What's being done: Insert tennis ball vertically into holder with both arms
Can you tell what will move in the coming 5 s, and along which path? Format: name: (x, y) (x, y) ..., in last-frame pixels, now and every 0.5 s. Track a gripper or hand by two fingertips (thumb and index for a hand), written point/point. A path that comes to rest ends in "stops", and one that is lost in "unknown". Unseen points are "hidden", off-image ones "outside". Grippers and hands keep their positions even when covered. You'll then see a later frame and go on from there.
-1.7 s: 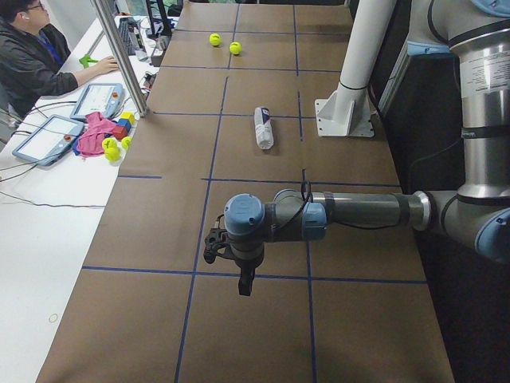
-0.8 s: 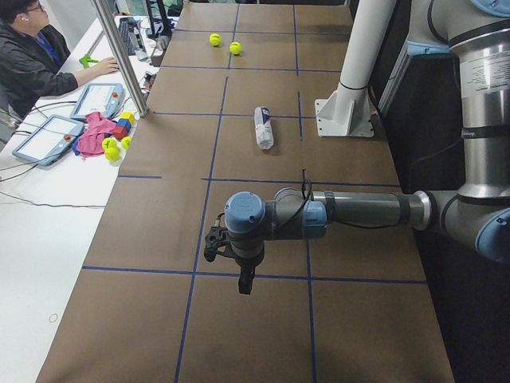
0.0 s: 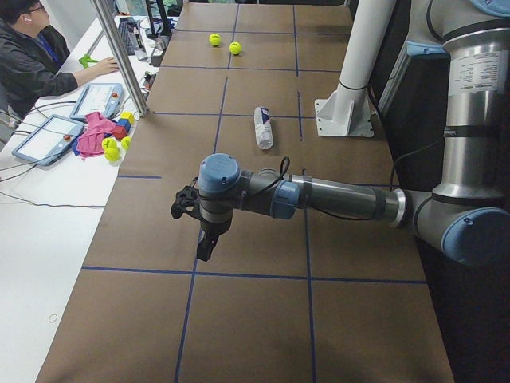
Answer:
person's hand: (112, 61)/(120, 62) (110, 60)/(118, 60) (82, 48)/(86, 46) (39, 30)/(37, 24) (17, 26)/(13, 21) (11, 29)/(6, 29) stops
robot's left gripper: (207, 256)/(220, 230) (197, 207)/(216, 188) (211, 143)/(232, 133) (236, 110)/(256, 104) (251, 99)/(270, 96) (249, 100)/(267, 99) (252, 108)/(270, 107) (253, 111)/(271, 111) (253, 115)/(271, 115) (253, 121)/(270, 120) (253, 123)/(269, 122)

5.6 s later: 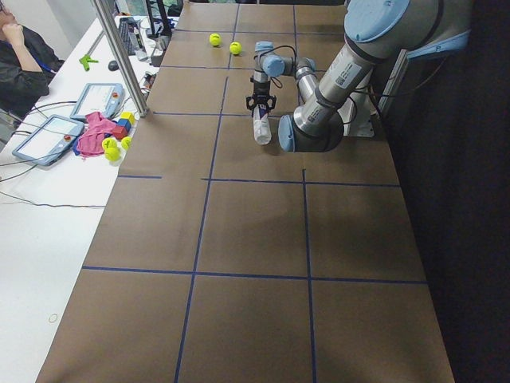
clear tennis ball can: (262, 124) (257, 105) (254, 92) (251, 81) (248, 71) (241, 72) (234, 86) (234, 92) (234, 95) (234, 98) (235, 100)
robot's left gripper: (254, 118)/(265, 118) (249, 97)/(260, 98) (244, 71)/(255, 70) (242, 57)/(254, 56) (240, 51)/(253, 50) (232, 60)/(244, 59) (229, 75)/(240, 73) (228, 83)/(240, 82) (227, 85)/(240, 82) stops

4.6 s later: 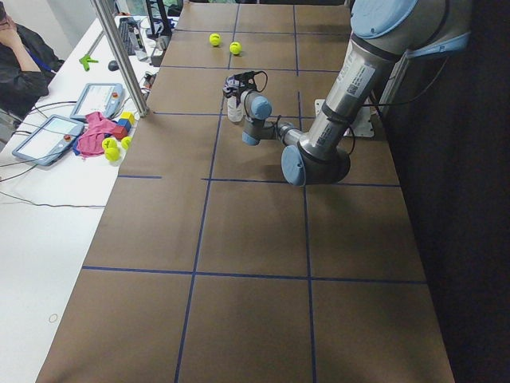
robot's right gripper: (266, 4)/outside (266, 4)/outside (264, 3)/outside (263, 2)/outside (256, 9)/(253, 3) (250, 21)/(246, 14) (242, 35)/(238, 28) (239, 47)/(235, 39) (236, 52)/(233, 44) (237, 55)/(234, 48) (236, 54)/(234, 48)

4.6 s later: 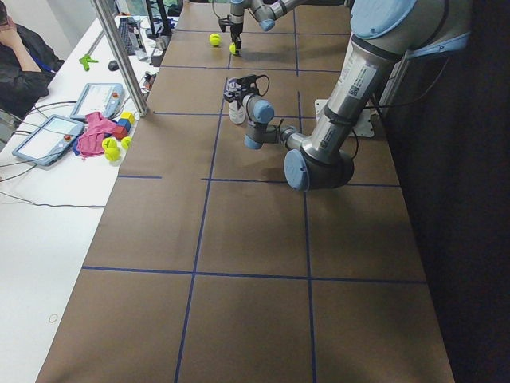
yellow tennis ball: (235, 48) (235, 51) (236, 54) (236, 57) (239, 59) (238, 63) (236, 67) (238, 71) (239, 82) (237, 114) (237, 115)
person's hand: (5, 26)/(9, 18) (5, 26)/(8, 17) (4, 26)/(7, 17) (4, 26)/(6, 17) (3, 27)/(3, 18) (5, 27)/(3, 18) (7, 26)/(4, 18) (8, 26)/(4, 21) (9, 26)/(4, 24) stops
robot's right gripper: (237, 55)/(234, 48) (236, 54)/(233, 48) (233, 61)/(232, 56) (237, 64)/(237, 58) (239, 65)/(241, 60) (237, 66)/(240, 61) (235, 74)/(238, 68) (238, 79)/(241, 72) (238, 79)/(242, 70) (238, 80)/(242, 70) (234, 76)/(237, 66)

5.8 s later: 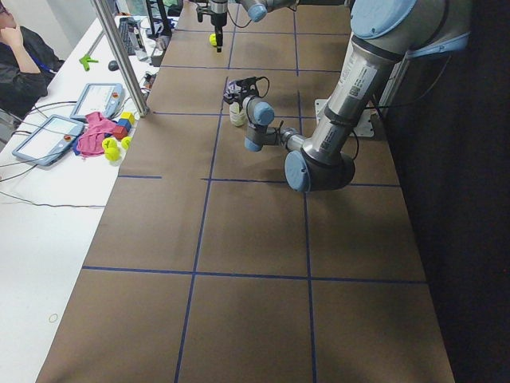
yellow tennis ball: (214, 39) (214, 39) (214, 39) (214, 39) (214, 39) (214, 39) (215, 40) (216, 42) (220, 44) (230, 50) (238, 60)
person's hand: (6, 31)/(2, 30) (6, 30)/(7, 25) (6, 30)/(10, 23) (6, 30)/(10, 23) (6, 30)/(10, 23) (6, 30)/(10, 24) (7, 32)/(14, 28) (9, 35)/(23, 36) (11, 37)/(30, 43) (13, 37)/(33, 44) (14, 37)/(35, 45)
robot's right gripper: (220, 54)/(219, 44) (220, 38)/(216, 29) (218, 40)/(212, 31) (219, 43)/(213, 34) (219, 43)/(213, 34) (219, 46)/(213, 36) (216, 44)/(211, 37) (212, 44)/(209, 38) (222, 50)/(221, 45) (235, 58)/(236, 52) (239, 68)/(241, 62)

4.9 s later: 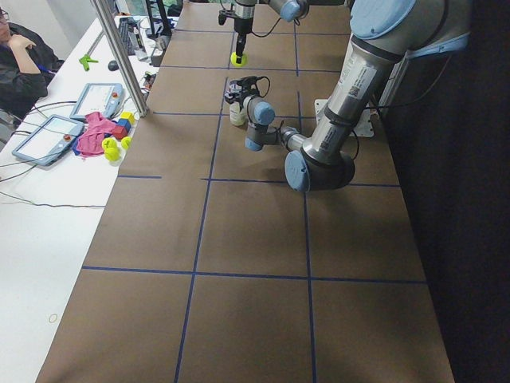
yellow tennis ball: (238, 59) (237, 68) (236, 79) (237, 91) (237, 98) (237, 105) (237, 105) (237, 105) hidden hidden (237, 105)
person's hand: (14, 37)/(34, 45) (15, 37)/(36, 45) (15, 37)/(36, 45) (15, 37)/(36, 45) (15, 36)/(36, 45) (16, 36)/(36, 44) (17, 34)/(36, 40) (17, 30)/(33, 32) (13, 22)/(18, 14) (15, 24)/(18, 19) (16, 26)/(18, 22)
robot's left gripper: (228, 93)/(244, 89) (228, 92)/(244, 88) (228, 92)/(244, 88) (228, 92)/(244, 88) (228, 92)/(244, 88) (227, 89)/(243, 85) (225, 81)/(241, 76) (216, 77)/(233, 72) (200, 90)/(217, 85) (181, 118)/(197, 111) (157, 146)/(178, 138)
robot's right gripper: (239, 66)/(241, 60) (236, 75)/(239, 69) (237, 78)/(240, 71) (238, 80)/(241, 70) (238, 80)/(242, 70) (238, 75)/(239, 65) (235, 59)/(235, 50) (232, 47)/(229, 38) (231, 29)/(226, 20) (238, 10)/(232, 2) outside

